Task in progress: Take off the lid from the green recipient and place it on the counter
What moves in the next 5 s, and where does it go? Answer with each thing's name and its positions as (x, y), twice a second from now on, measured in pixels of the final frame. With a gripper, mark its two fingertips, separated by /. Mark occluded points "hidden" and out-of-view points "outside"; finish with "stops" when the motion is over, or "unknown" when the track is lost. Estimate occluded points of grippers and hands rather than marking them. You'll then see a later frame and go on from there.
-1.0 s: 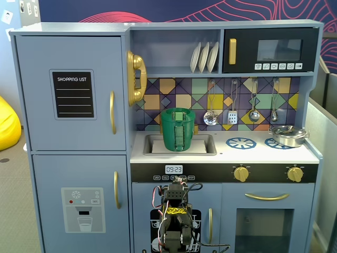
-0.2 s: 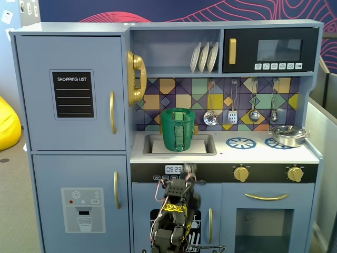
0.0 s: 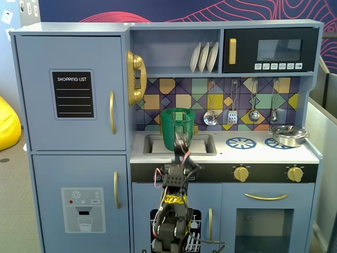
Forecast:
green plastic lid: (178, 114) (178, 114) (178, 114) (178, 114) (178, 114) (178, 113) (179, 108) (222, 112) (236, 130) (235, 144) (235, 147)
black robot gripper: (178, 159)/(183, 159) (173, 128)/(182, 128) (172, 115)/(184, 115) (173, 115)/(184, 115) (173, 114)/(184, 114) (174, 114)/(183, 114) (174, 110)/(183, 110) (213, 113)/(222, 115) (226, 132)/(235, 134) (226, 145)/(236, 147) (211, 156)/(220, 158)

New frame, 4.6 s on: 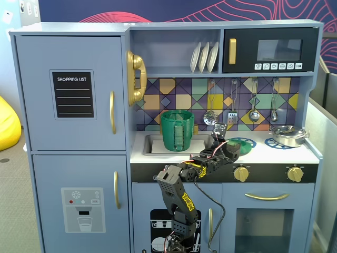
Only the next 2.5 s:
black robot gripper: (226, 147)/(236, 149) (207, 158)/(215, 160) (190, 173)/(196, 175) (180, 195)/(184, 196) (175, 200)/(179, 200) (175, 200)/(180, 200)

